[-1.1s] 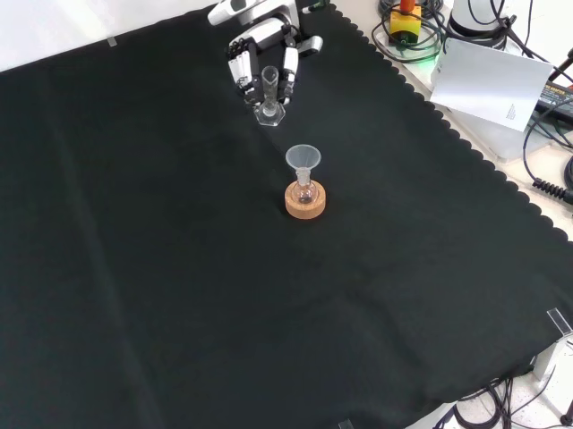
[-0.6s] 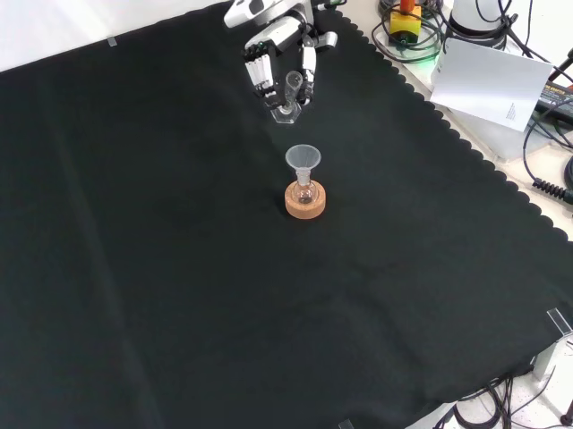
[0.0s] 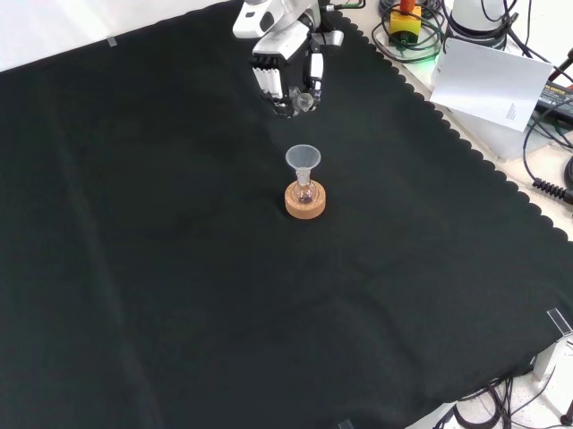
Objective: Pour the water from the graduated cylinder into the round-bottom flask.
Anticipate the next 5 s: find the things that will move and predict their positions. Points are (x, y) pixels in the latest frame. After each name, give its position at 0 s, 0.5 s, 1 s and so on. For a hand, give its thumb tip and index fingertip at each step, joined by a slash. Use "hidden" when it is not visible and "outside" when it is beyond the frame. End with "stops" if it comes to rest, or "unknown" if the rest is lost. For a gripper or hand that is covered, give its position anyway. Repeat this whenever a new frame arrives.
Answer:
clear graduated cylinder: (296, 99) (296, 100) (295, 100) (295, 100) (293, 96) (295, 105) (300, 114) (301, 115) (299, 115) stops
white five-fingered robot hand: (312, 105)/(287, 108) (311, 103)/(286, 108) (309, 102)/(285, 109) (308, 101)/(284, 109) (305, 97)/(281, 105) (308, 105)/(285, 114) (312, 110)/(290, 122) (312, 110)/(291, 123) (309, 108)/(288, 122) stops

